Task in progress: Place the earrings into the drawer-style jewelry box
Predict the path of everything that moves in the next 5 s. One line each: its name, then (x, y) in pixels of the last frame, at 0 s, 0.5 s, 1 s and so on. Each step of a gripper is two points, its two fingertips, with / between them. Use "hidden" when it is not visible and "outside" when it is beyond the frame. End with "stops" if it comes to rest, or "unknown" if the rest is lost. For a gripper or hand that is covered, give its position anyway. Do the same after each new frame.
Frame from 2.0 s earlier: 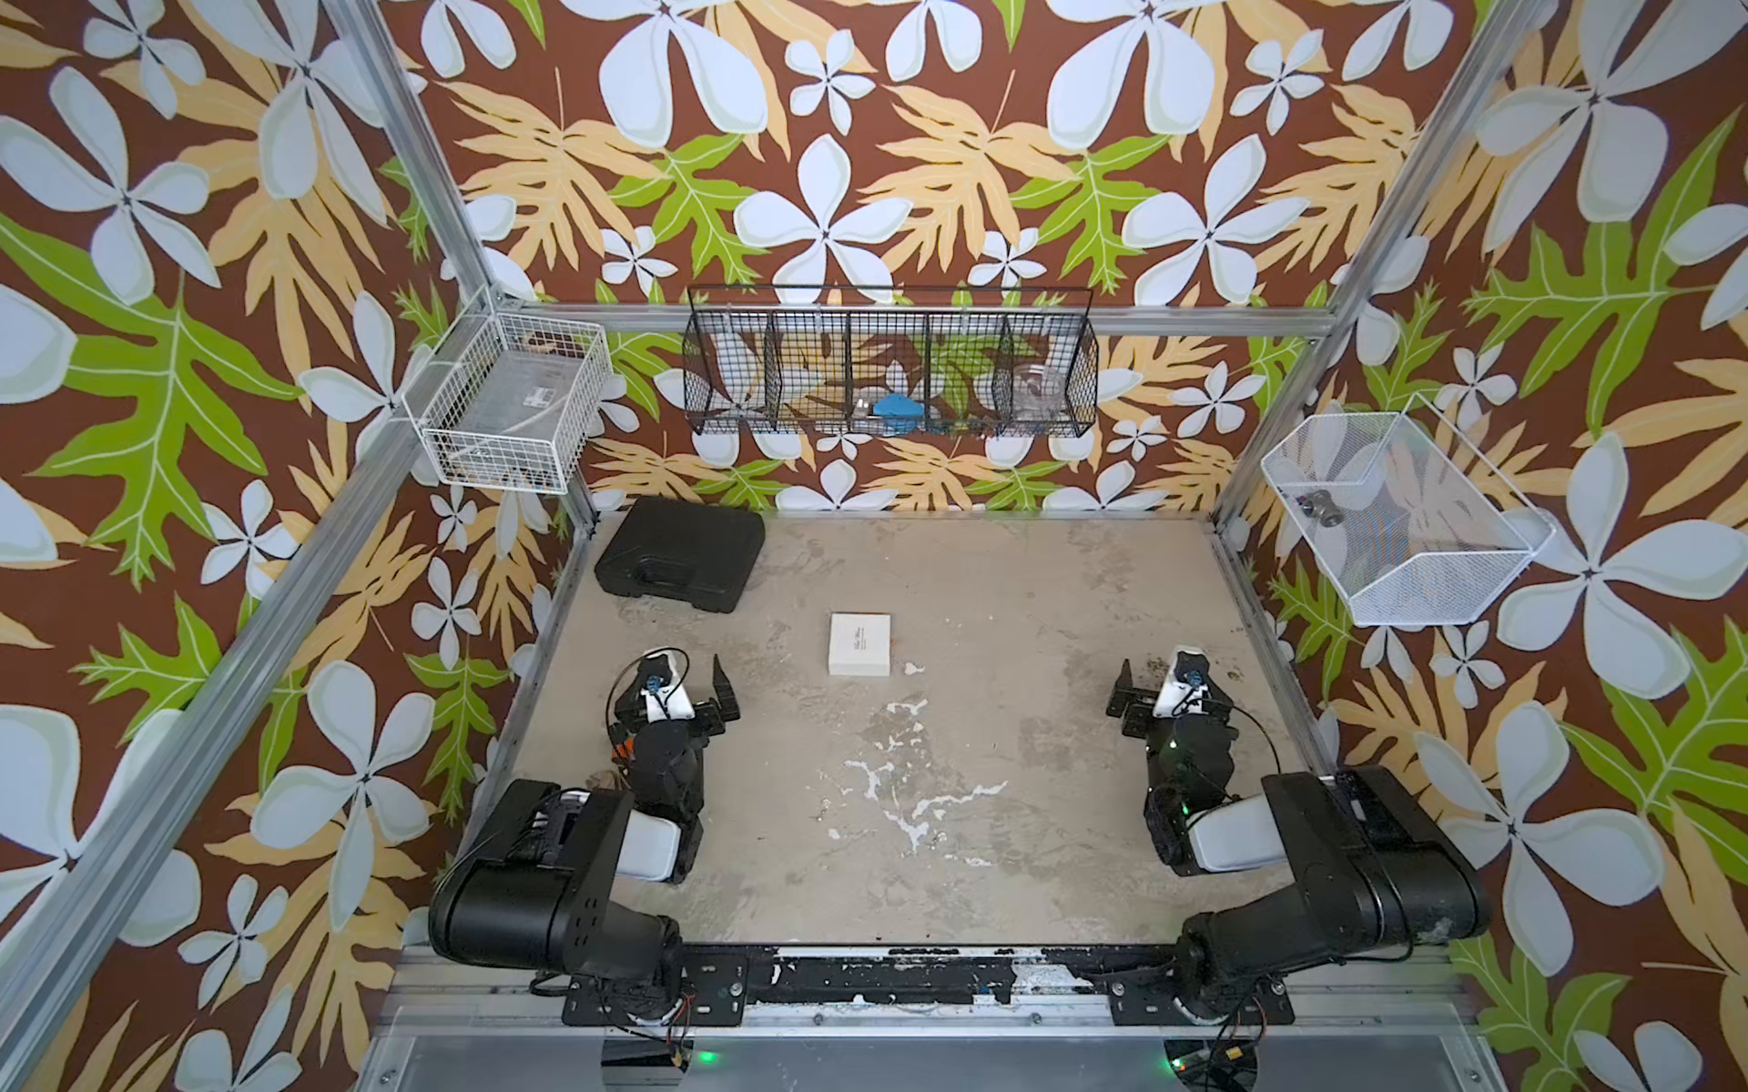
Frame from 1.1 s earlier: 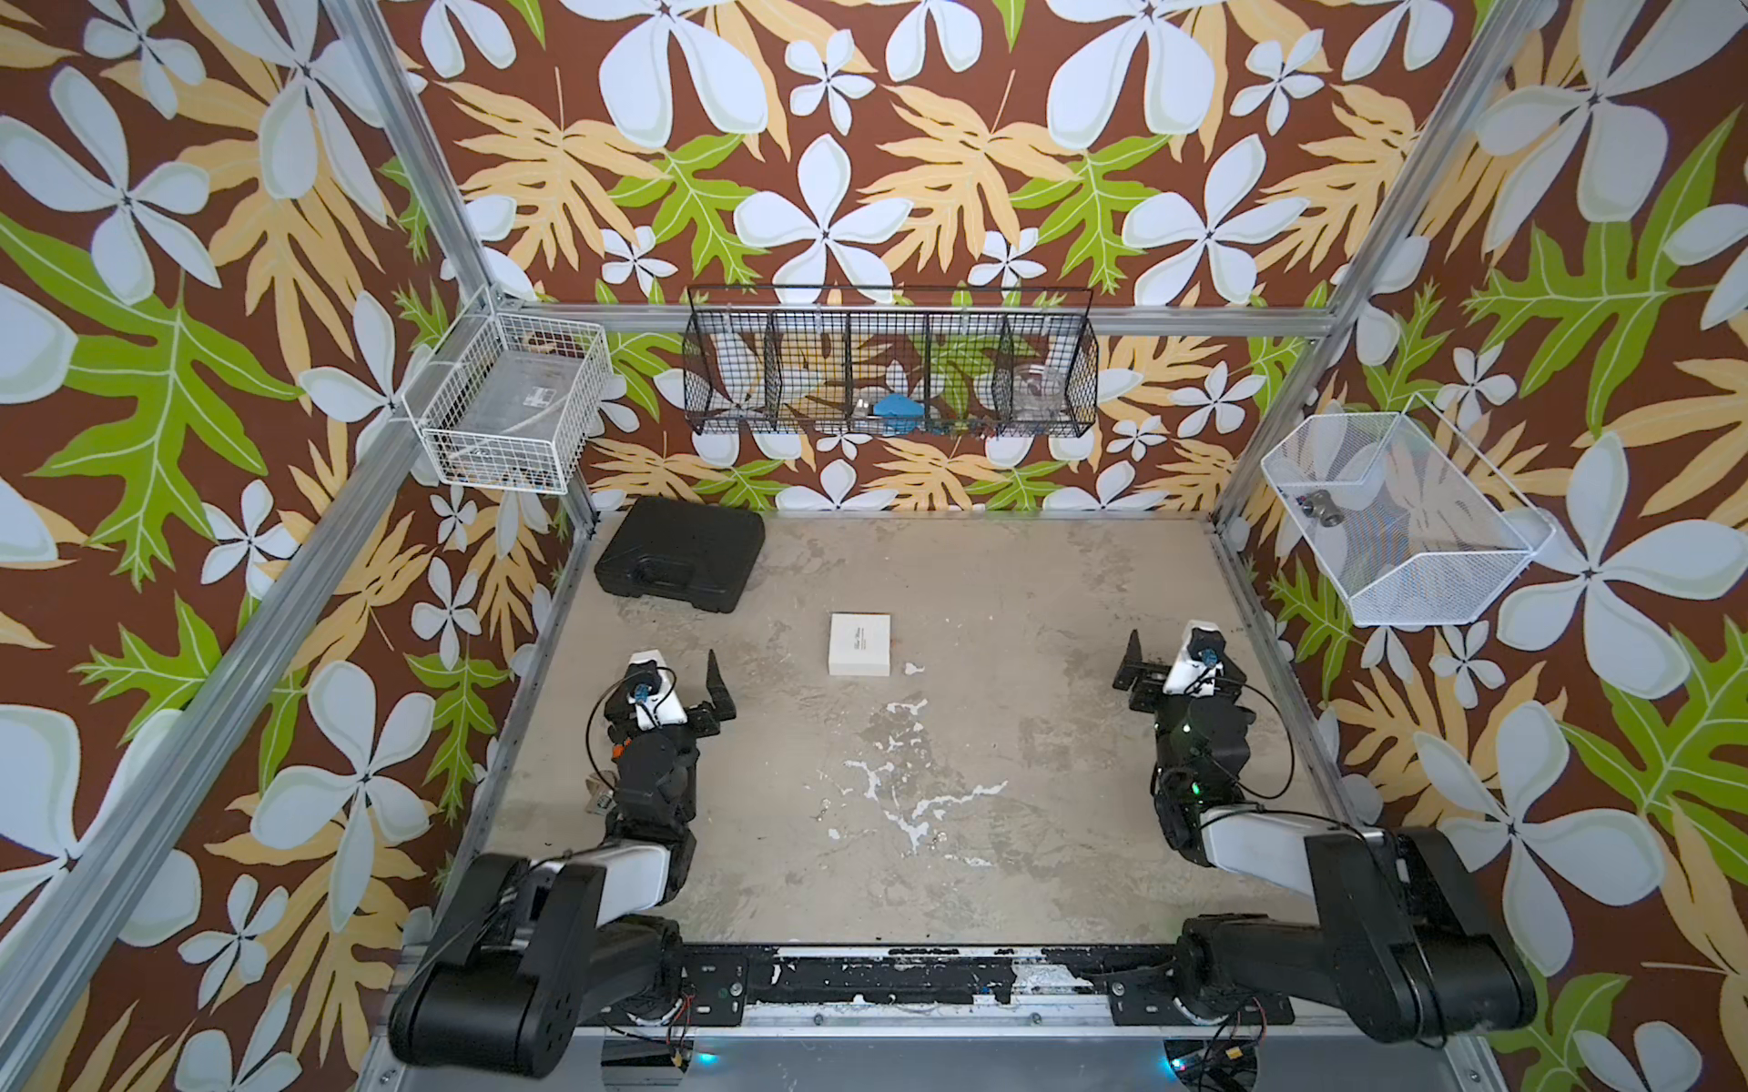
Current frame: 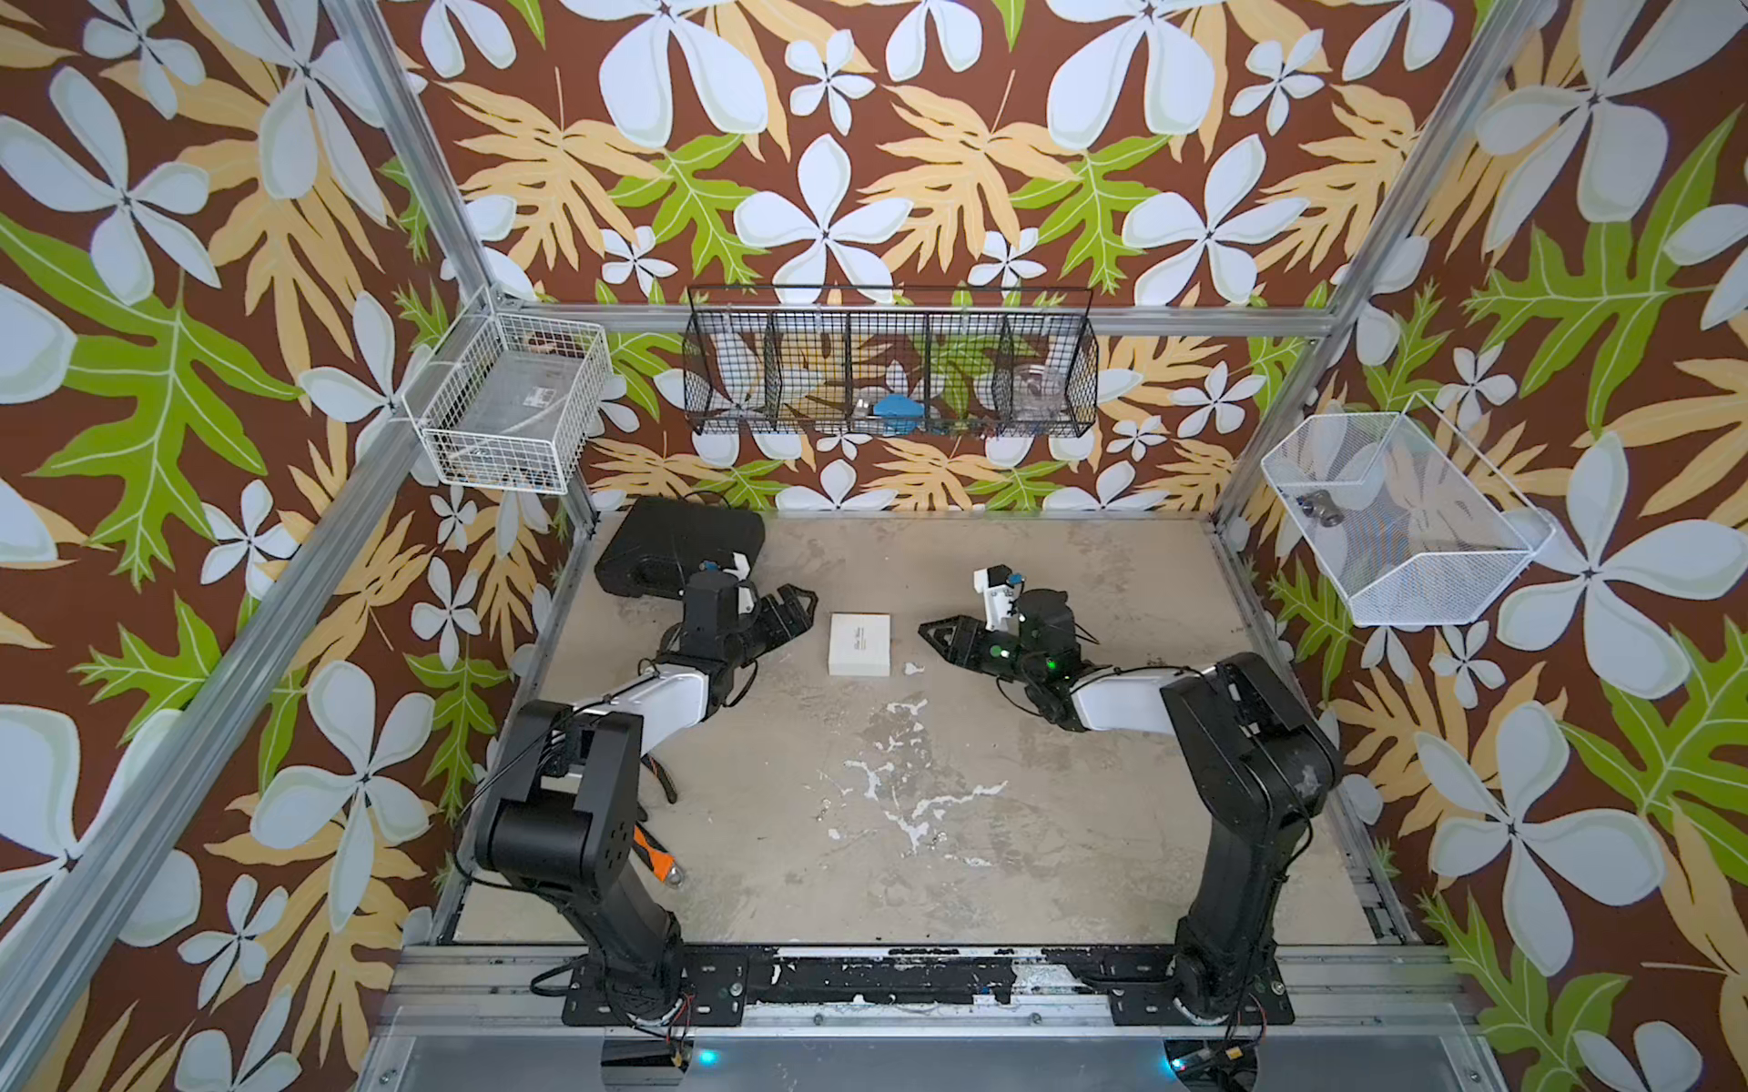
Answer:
white drawer-style jewelry box: (860, 644) (860, 644) (860, 644) (858, 644) (858, 644) (858, 644) (864, 644) (872, 644) (881, 645) (890, 647) (900, 647)
robot's left gripper: (773, 620)/(814, 596) (809, 637)/(841, 616) (819, 640)/(848, 619) (824, 645)/(850, 624) (826, 651)/(851, 630) (827, 653)/(854, 631) stops
robot's right gripper: (922, 629)/(935, 634) (901, 636)/(910, 640) (893, 639)/(901, 643) (891, 643)/(898, 646) (889, 642)/(895, 645) (890, 639)/(890, 639) (900, 641)/(900, 641) (911, 642)/(911, 642) (922, 643)/(922, 643) (943, 646)/(943, 646) (956, 644)/(956, 644)

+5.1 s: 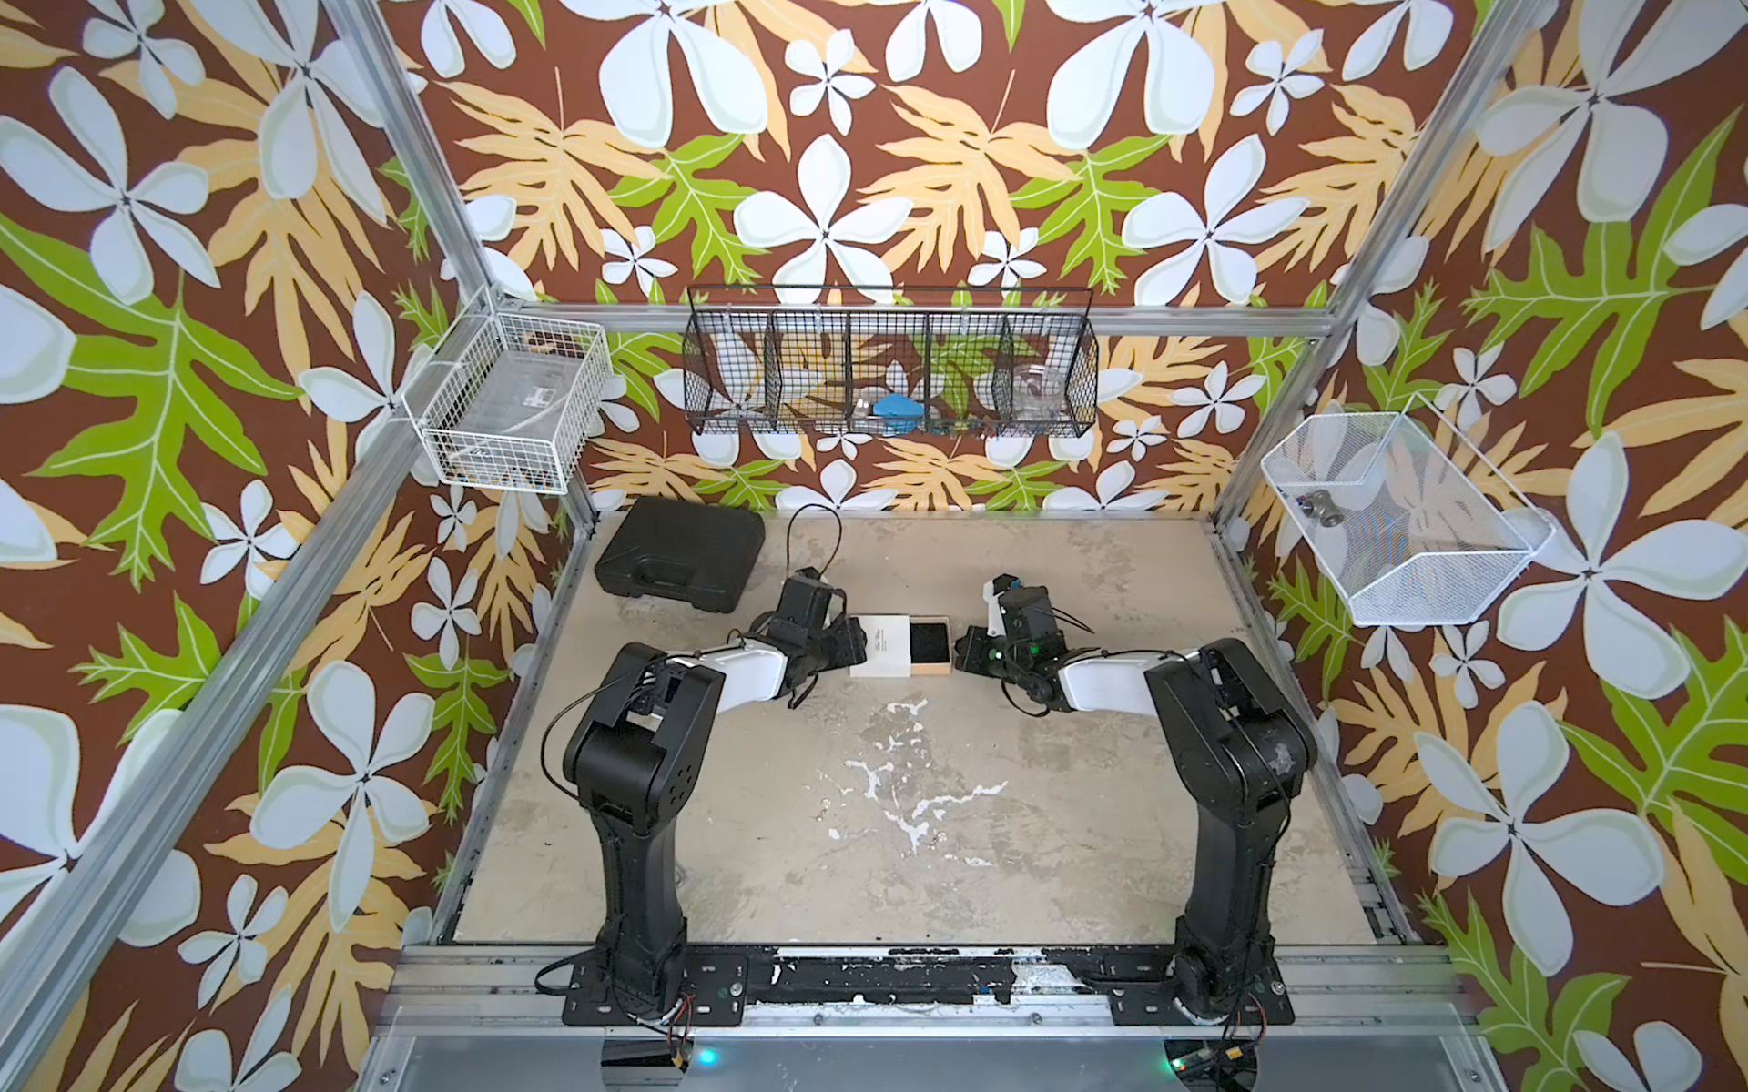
robot's left gripper: (826, 646)/(864, 639) (828, 646)/(865, 639) (829, 646)/(865, 639) (823, 639)/(871, 630) (830, 633)/(879, 626) (815, 716)/(861, 710) (812, 731)/(856, 728) stops
robot's right gripper: (958, 644)/(958, 644) (966, 646)/(966, 646) (968, 646)/(968, 646) (966, 637)/(977, 639) (977, 651)/(990, 653) (946, 804)/(957, 799) (926, 851)/(937, 843) stops

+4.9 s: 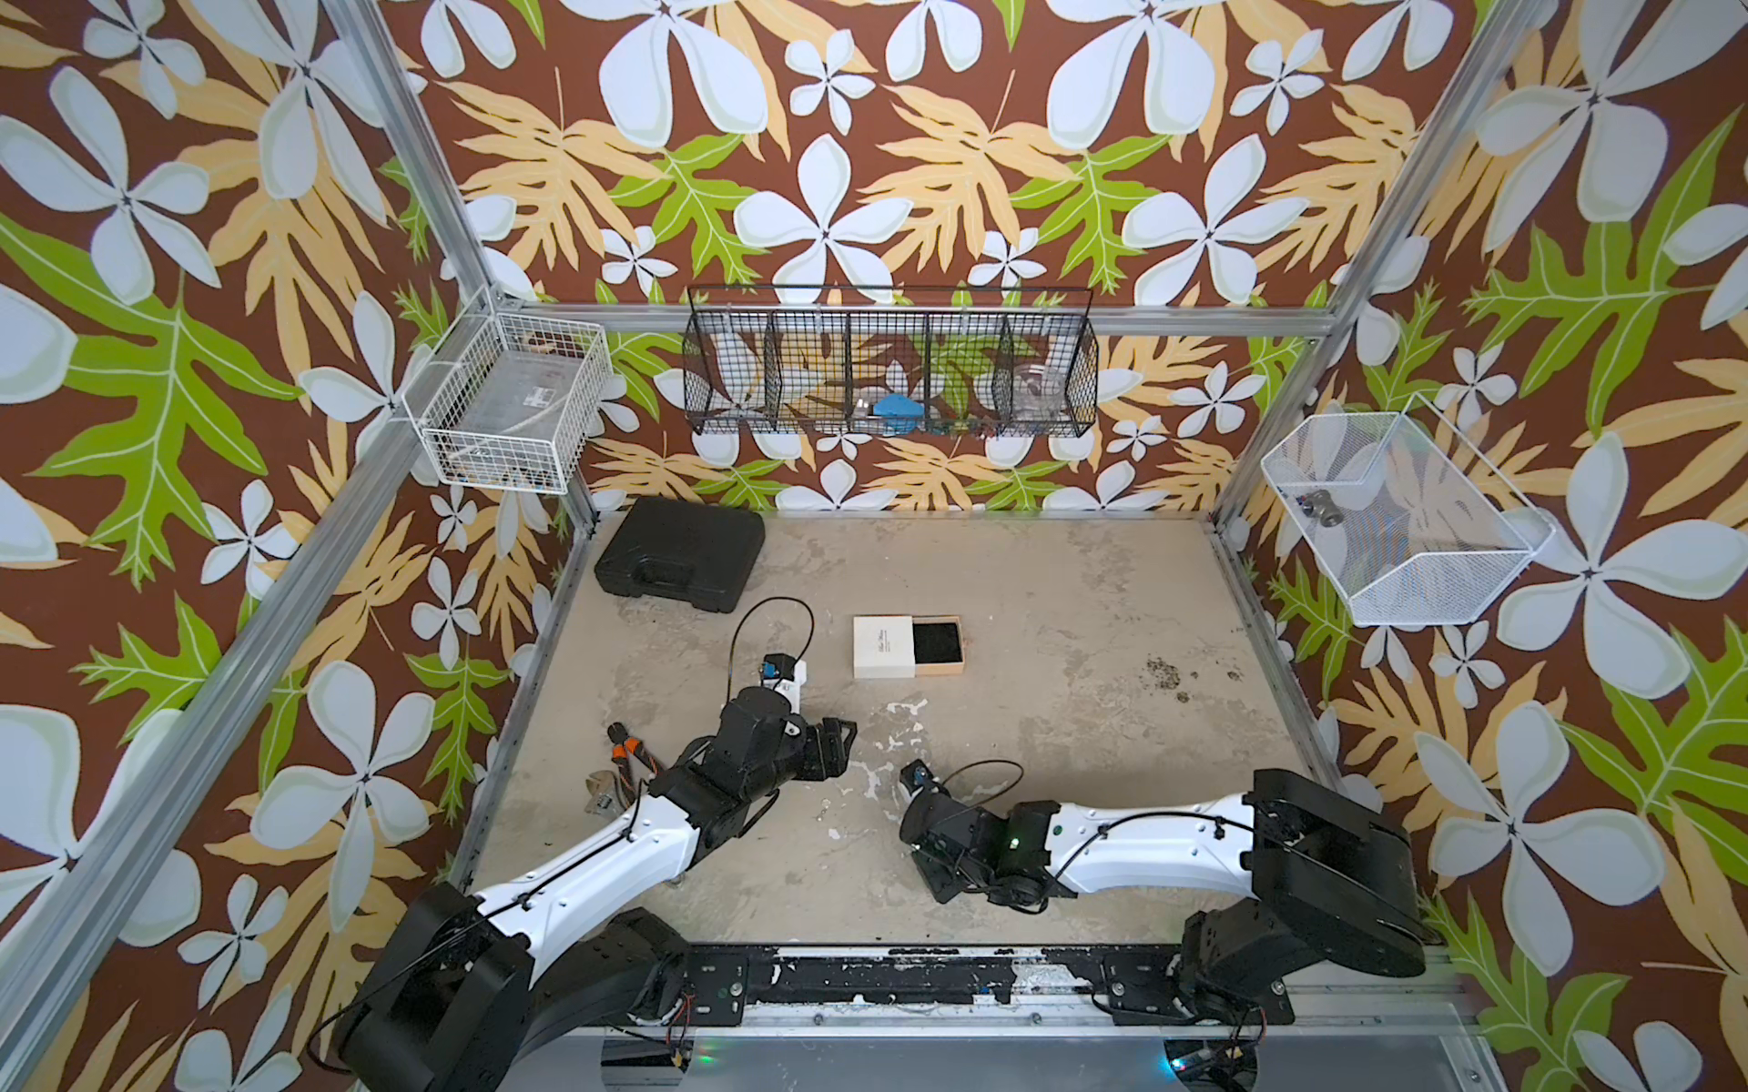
small pearl earring: hidden hidden (918, 803) (920, 779) (920, 773) (921, 772) (923, 769) (929, 757) (931, 722) stops
robot's left gripper: (809, 728)/(855, 728) (810, 729)/(856, 729) (863, 752)/(899, 749) (898, 770)/(914, 764) (912, 774)/(923, 769) (919, 771)/(925, 768) (922, 769)/(923, 768) (926, 755)/(926, 755) (927, 721)/(927, 721) stops
robot's right gripper: (930, 850)/(936, 846) (934, 847)/(936, 846) (923, 803)/(925, 802) (926, 777)/(927, 776) (927, 775)/(929, 773) (926, 775)/(927, 774) (926, 775)/(928, 774) (932, 760)/(943, 751) (969, 719)/(983, 701) (937, 746)/(947, 721) (932, 736)/(940, 717)

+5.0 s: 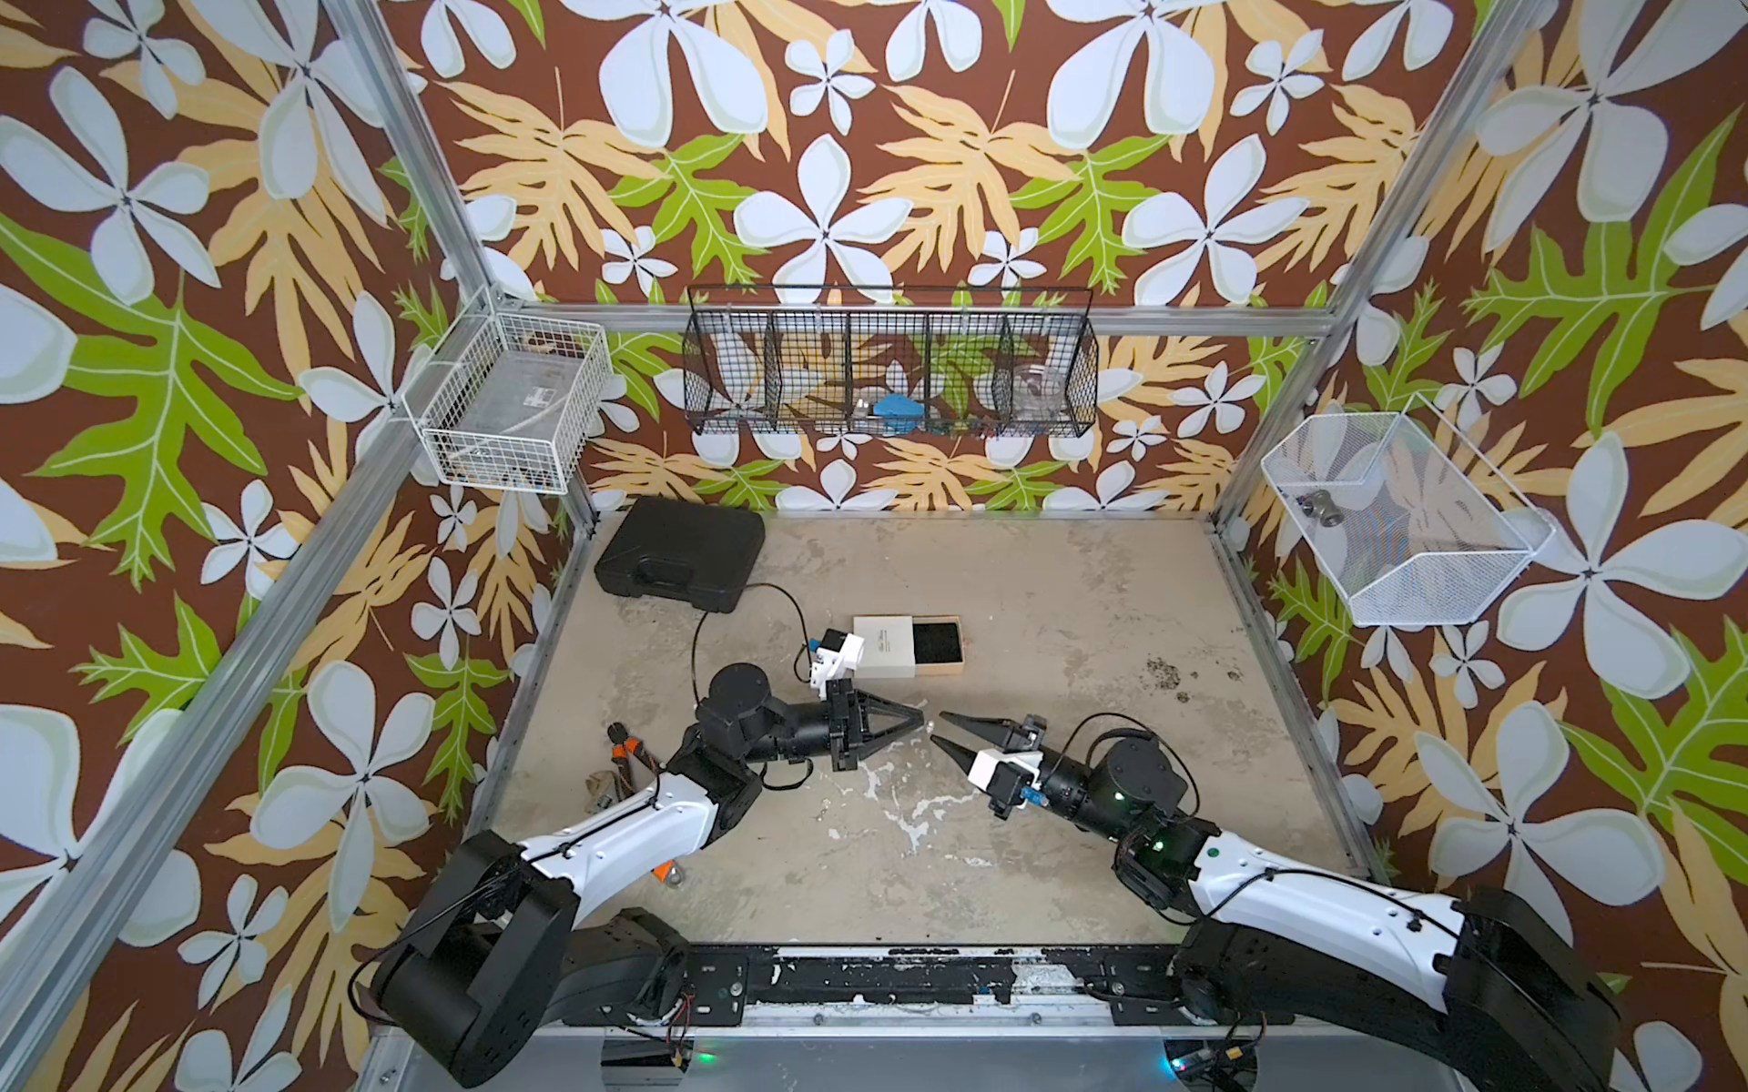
robot's left gripper: (921, 717)/(921, 716) (920, 718)/(920, 717) (920, 717)/(920, 717) (920, 717)/(920, 716) (909, 709)/(916, 690) (846, 681)/(871, 666) (831, 692)/(862, 679) (820, 701)/(854, 688) (801, 722)/(839, 709) stops
robot's right gripper: (932, 736)/(940, 717) (929, 733)/(936, 717) (929, 729)/(933, 719) (929, 727)/(932, 720) (930, 713)/(933, 708) (937, 630)/(939, 627) (945, 624)/(948, 622) (948, 628)/(950, 626) stops

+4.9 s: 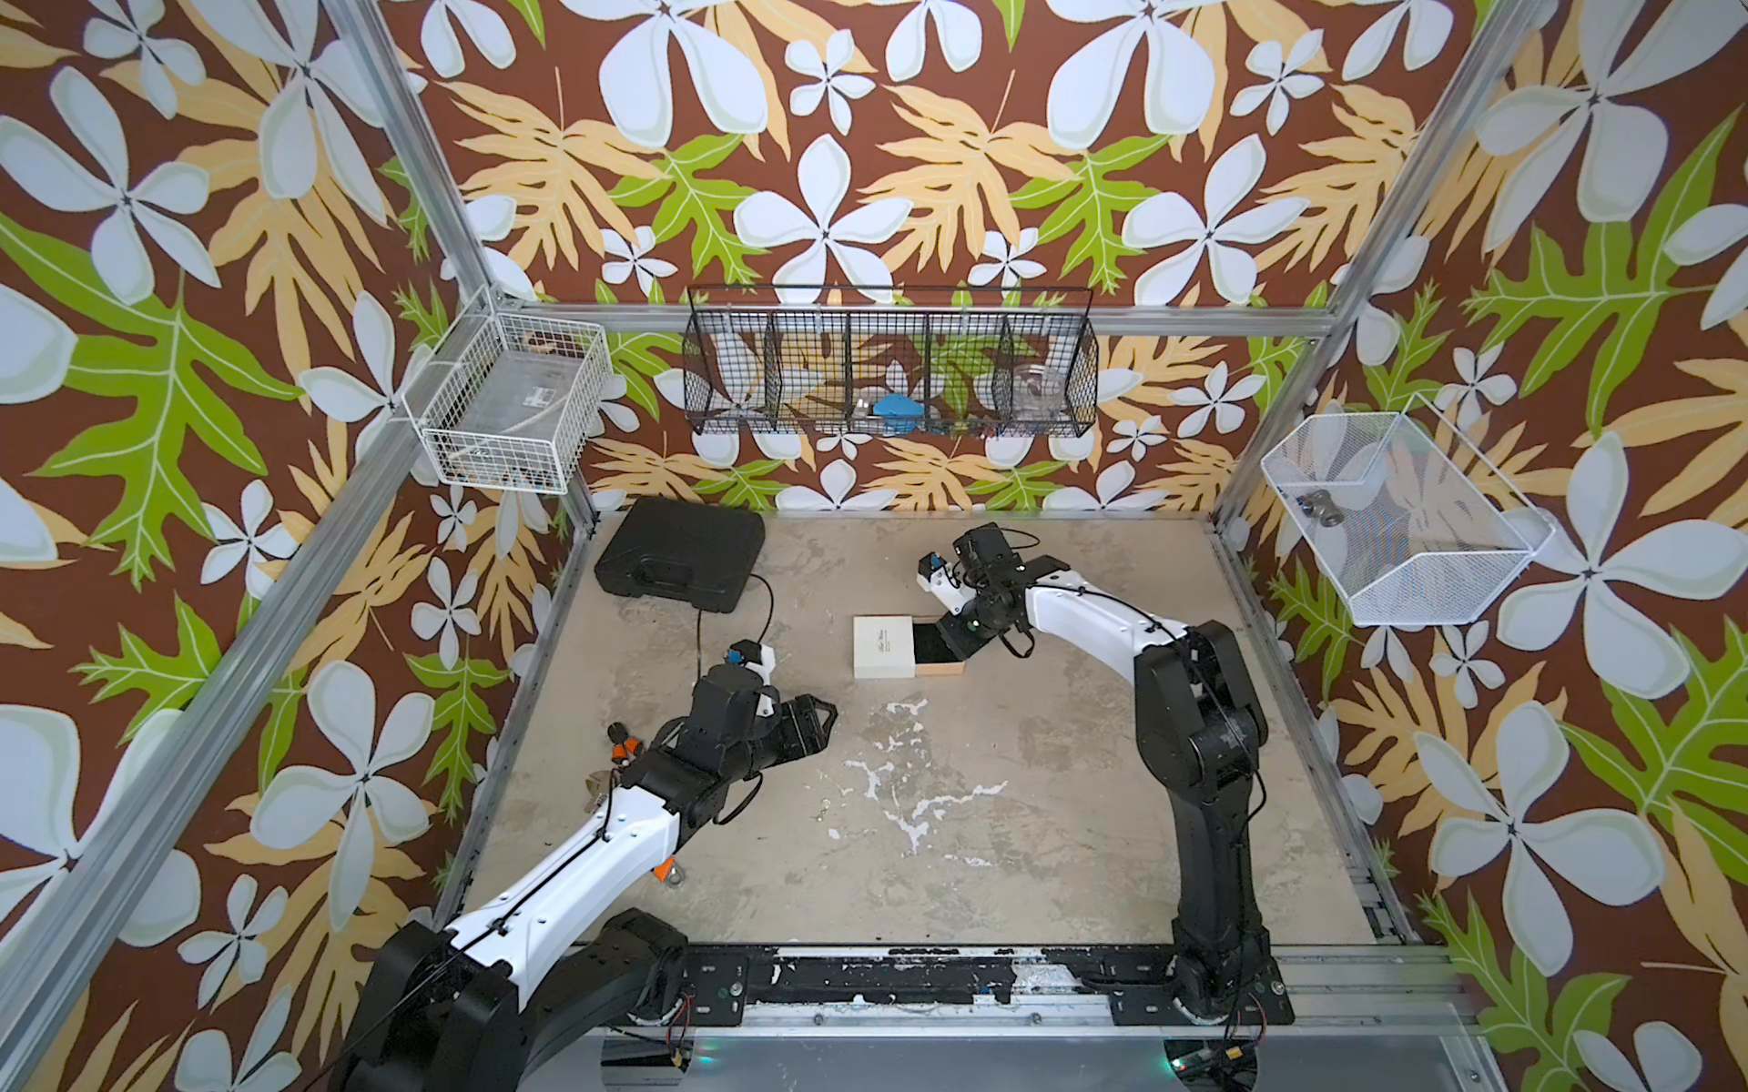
robot's left gripper: (795, 724)/(835, 711) (792, 722)/(832, 710) (792, 722)/(832, 710) (792, 722)/(832, 710) (792, 722)/(832, 710) (792, 722)/(832, 710) (792, 722)/(832, 709) (791, 721)/(832, 709) (763, 728)/(806, 712) (711, 701)/(756, 681) (711, 708)/(757, 691)
robot's right gripper: (947, 639)/(949, 639) (944, 640)/(946, 639) (945, 644)/(946, 643) (944, 643)/(945, 642) (943, 644)/(944, 643) (941, 644)/(943, 643) (936, 643)/(947, 635) (941, 626)/(950, 619) (897, 714)/(903, 708) (833, 823)/(838, 812) (812, 828)/(818, 815)

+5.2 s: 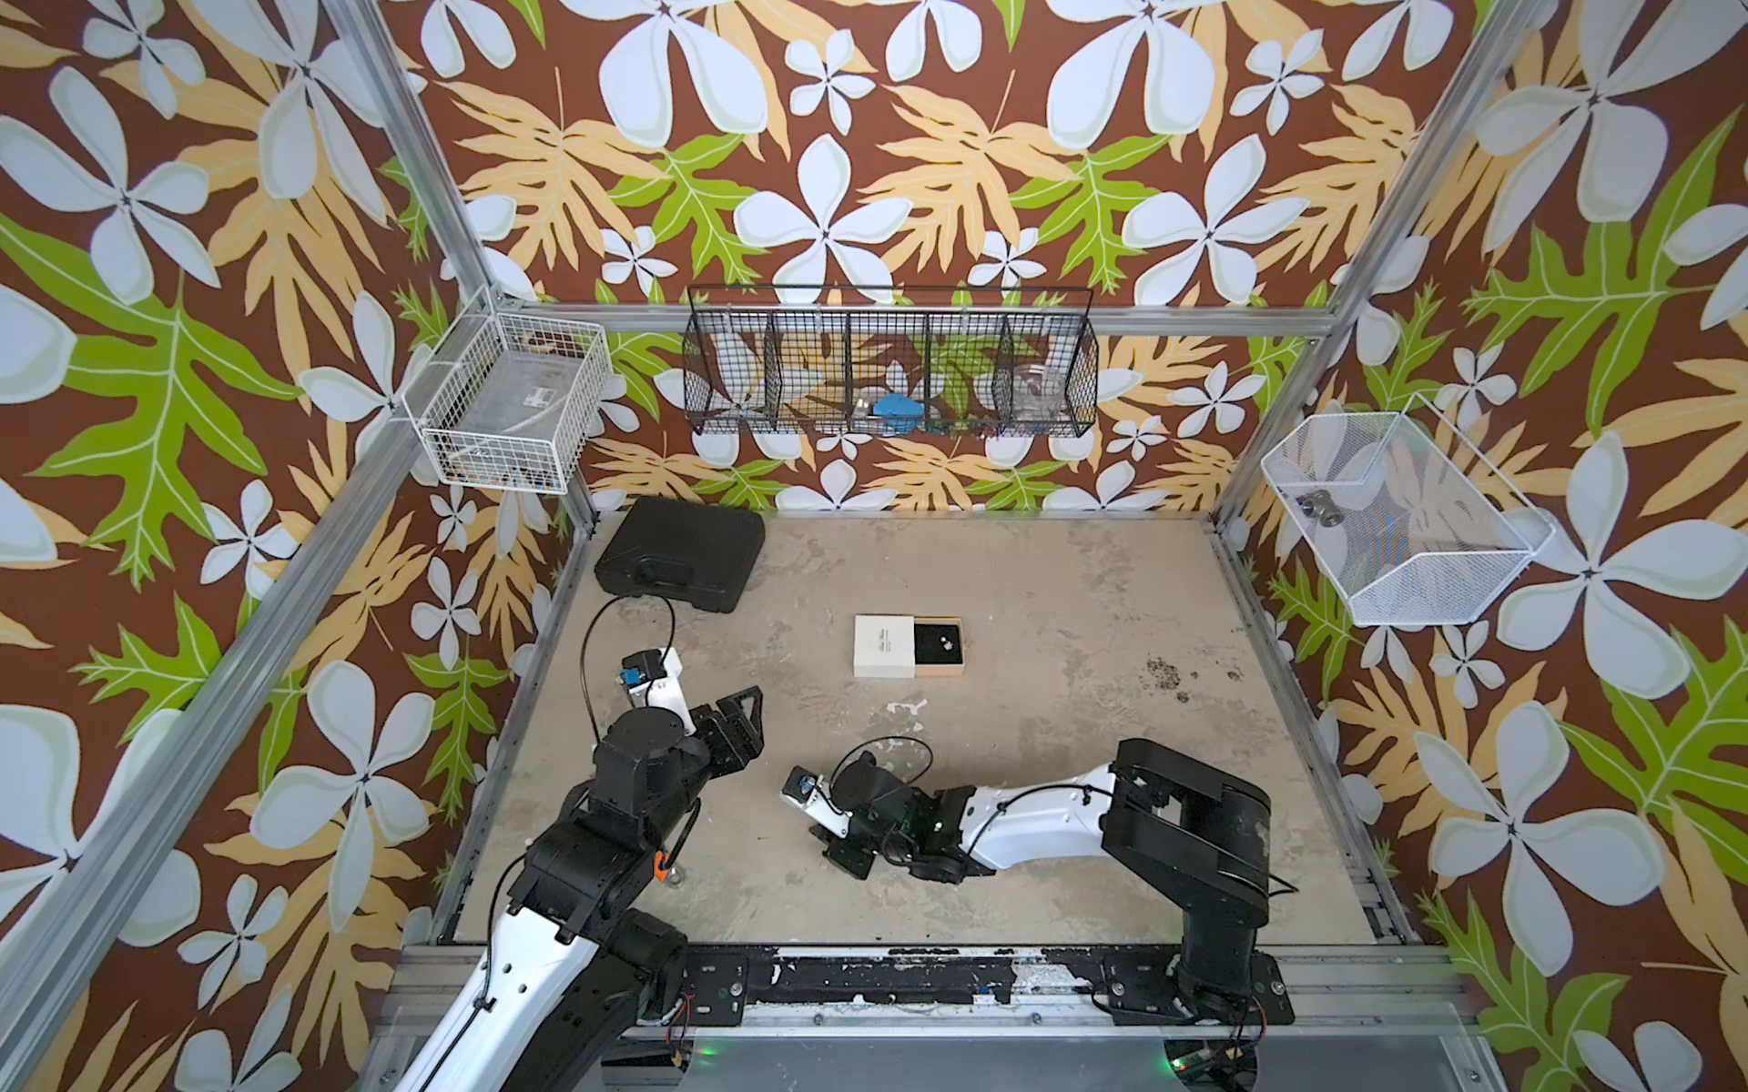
robot's left gripper: (713, 709)/(760, 693) (717, 711)/(763, 696) (721, 714)/(766, 699) (751, 737)/(791, 722) (749, 730)/(785, 716) (797, 766)/(835, 764) (817, 802)/(846, 810) (806, 806)/(831, 814) (811, 807)/(828, 813) (818, 810)/(822, 812) (829, 802)/(831, 802)
robot's right gripper: (814, 829)/(820, 816) (816, 834)/(822, 820) (834, 808)/(839, 796) (817, 813)/(822, 802) (840, 808)/(846, 797) (912, 765)/(917, 759) (937, 749)/(945, 741) stops

